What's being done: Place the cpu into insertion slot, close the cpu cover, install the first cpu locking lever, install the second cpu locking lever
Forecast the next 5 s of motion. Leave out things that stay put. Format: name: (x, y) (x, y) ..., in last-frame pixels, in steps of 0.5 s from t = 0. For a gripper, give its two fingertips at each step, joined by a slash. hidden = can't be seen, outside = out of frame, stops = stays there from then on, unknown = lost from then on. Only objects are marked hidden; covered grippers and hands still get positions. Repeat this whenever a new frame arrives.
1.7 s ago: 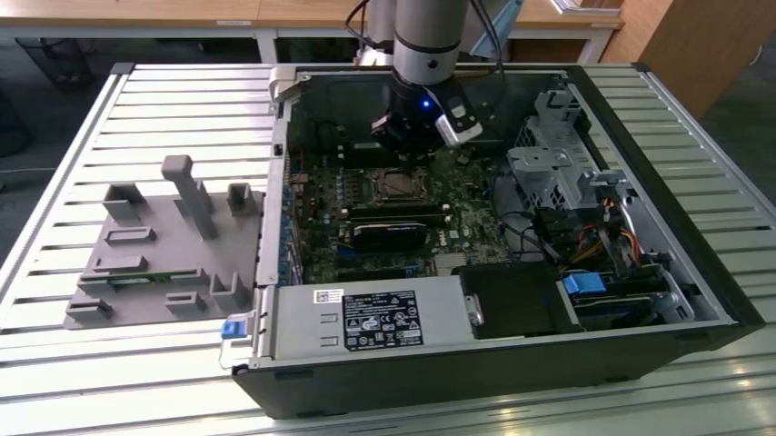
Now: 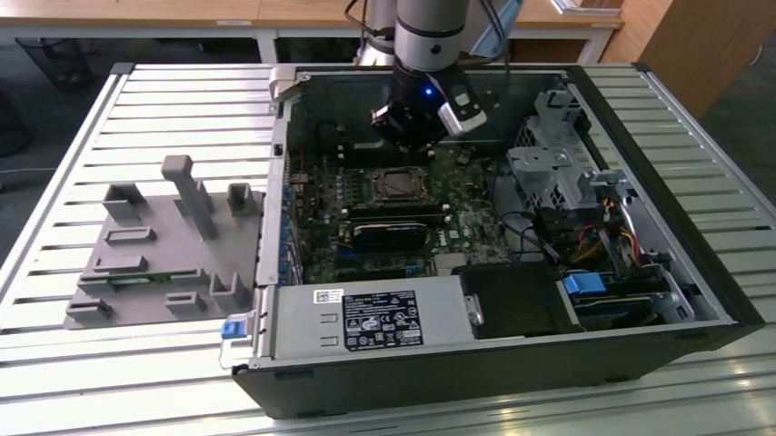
gripper: (412, 163)/(410, 164) (412, 159)/(411, 159) (413, 160)/(411, 160) (414, 164)/(412, 164) (414, 169)/(413, 169) (416, 175)/(414, 175) (416, 181)/(415, 181) (417, 186)/(416, 186) (413, 188)/(411, 188) (409, 191)/(407, 191) (402, 192)/(400, 192)

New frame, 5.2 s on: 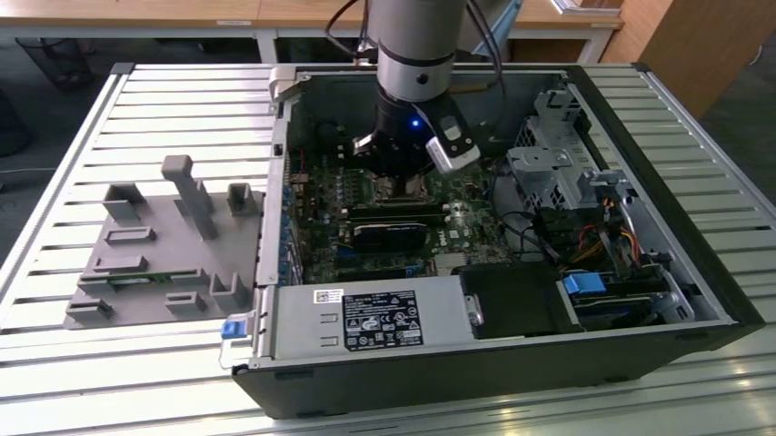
gripper: (399, 194)/(398, 194) (397, 197)/(396, 197) (396, 197)/(394, 198) (393, 198)/(391, 198) (390, 200)/(389, 200) (390, 203)/(388, 203) (388, 205)/(387, 205) (385, 206)/(384, 206) (382, 206)/(380, 206) stops

